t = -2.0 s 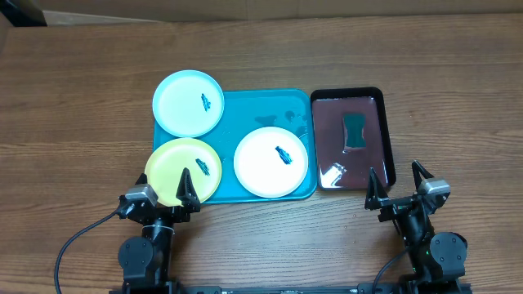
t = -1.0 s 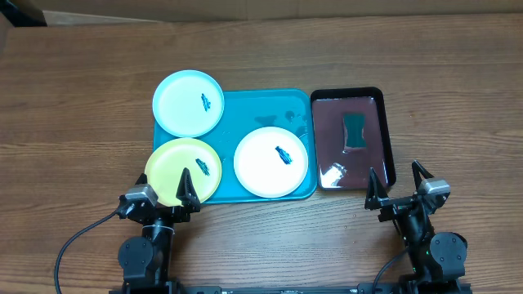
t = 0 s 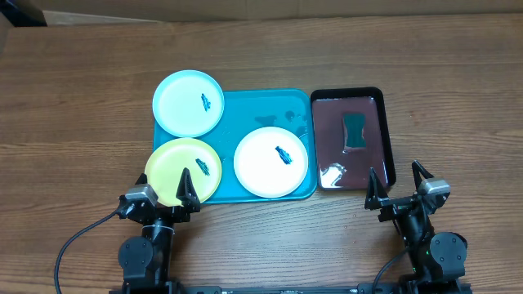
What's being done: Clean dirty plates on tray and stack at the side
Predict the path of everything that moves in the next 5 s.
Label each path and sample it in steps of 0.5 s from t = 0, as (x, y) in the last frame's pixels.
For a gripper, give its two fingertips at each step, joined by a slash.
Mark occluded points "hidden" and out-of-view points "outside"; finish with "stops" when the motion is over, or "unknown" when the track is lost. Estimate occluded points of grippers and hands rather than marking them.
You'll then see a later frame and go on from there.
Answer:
white plate: (270, 162) (270, 162) (270, 162) (270, 162) (270, 162) (270, 162) (270, 162) (272, 162) (266, 156) stops
robot's left gripper: (146, 175)/(185, 170) (147, 175)/(185, 170) (149, 175)/(188, 171) (136, 166)/(184, 160) (178, 146)/(179, 146) (217, 160)/(231, 159) (227, 159)/(235, 158) (234, 167)/(239, 167) (231, 159)/(231, 159) (224, 149)/(225, 149) (228, 151)/(229, 151)
robot's right gripper: (371, 170)/(412, 163) (368, 172)/(409, 163) (359, 179)/(398, 167) (368, 135)/(412, 132) (359, 122)/(382, 124) (340, 131)/(364, 131) (343, 135)/(369, 133) (350, 133)/(376, 132) (349, 132)/(377, 132) (345, 129)/(371, 129) (355, 128)/(356, 128)

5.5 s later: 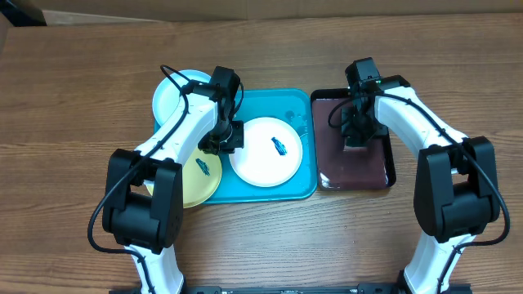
green sponge: (354, 131) (354, 133) (354, 133) (355, 137) (356, 134) (356, 133) (356, 133) (356, 134) (356, 135) (361, 123) (364, 123)
robot's right gripper: (350, 134)/(365, 134) (343, 146)/(374, 146) (346, 147)/(371, 146) (349, 151)/(362, 151) (343, 140)/(364, 140) (342, 136)/(364, 136) (343, 126)/(366, 126) (347, 135)/(362, 135) (354, 138)/(354, 138) (361, 118)/(362, 118) (362, 122)/(362, 122)

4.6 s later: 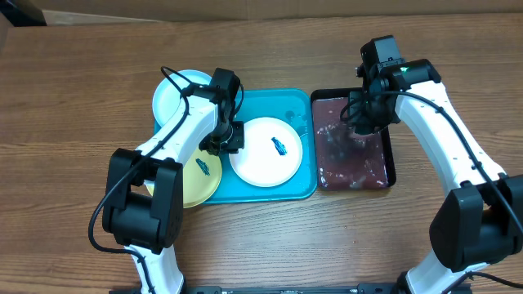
green sponge: (363, 120) (364, 123) (364, 123) (361, 125) (355, 129) (349, 128) (351, 125) (341, 119) (293, 116) (284, 133) (280, 134)
robot's right gripper: (361, 120)/(362, 120) (362, 122)/(363, 122) (360, 122)/(364, 122) (360, 122)/(360, 122) (351, 129)/(352, 129) (346, 131)/(346, 131) (351, 129)/(351, 129) (338, 103)/(338, 103) (288, 121)/(288, 121) (287, 127)/(287, 127) (287, 132)/(287, 132)

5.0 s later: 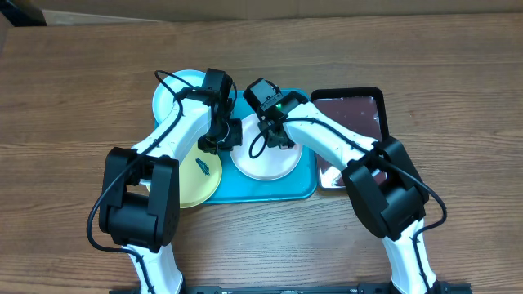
green sponge: (280, 134) (290, 141) (289, 141) (282, 144) (277, 142) (291, 122) (320, 120) (288, 132) (257, 148) (262, 149) (280, 135)
robot's right gripper: (287, 132)/(287, 132) (290, 140)/(290, 140) (287, 143)/(288, 143) (282, 144)/(283, 144) (263, 152)/(263, 152) (287, 122)/(288, 122) (318, 119)/(318, 119) (283, 136)/(284, 136) (257, 148)/(257, 148) (260, 155)/(260, 155) (277, 133)/(277, 133)

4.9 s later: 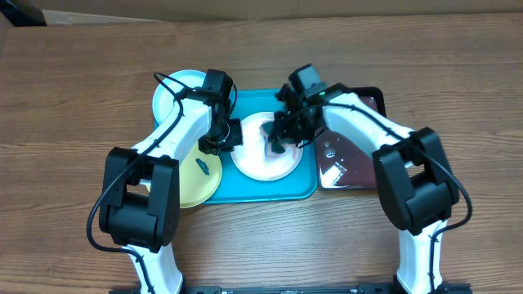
white plate: (266, 146) (266, 146) (266, 146) (264, 139) (262, 133) (261, 126) (279, 89) (324, 93) (352, 79) (349, 73) (346, 75)
green sponge: (274, 139) (306, 119) (360, 136) (358, 137) (356, 139) (355, 140) (355, 140) (355, 140) hidden hidden hidden
robot's left gripper: (230, 149)/(230, 149) (228, 149)/(232, 148) (226, 149)/(235, 148) (226, 150)/(236, 148) (230, 151)/(233, 151) (226, 126)/(226, 126) (246, 87)/(246, 87) (290, 87)/(290, 87) (333, 69)/(333, 69) (331, 60)/(331, 60) (327, 66)/(327, 66)
robot's right gripper: (273, 139)/(273, 139) (312, 122)/(312, 122) (356, 136)/(360, 137) (357, 125)/(389, 128) (403, 112)/(440, 128) stops

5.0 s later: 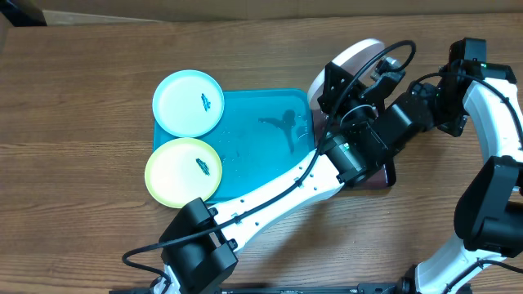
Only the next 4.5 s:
white plate: (346, 75) (335, 116) (218, 75) (99, 108) (99, 134) (110, 133) stops
light blue plate: (188, 104) (188, 104) (188, 104) (188, 104) (188, 104) (188, 104) (188, 104) (189, 104) (202, 107) (234, 114)
robot's left gripper: (327, 66)/(327, 66) (299, 101)/(299, 102) (173, 94)/(173, 94) (62, 141)/(62, 141) (80, 160)/(81, 158) (97, 129)/(107, 118) (145, 115)/(156, 109) (155, 120)/(158, 119) (164, 119)/(164, 119) (202, 121)/(202, 121)

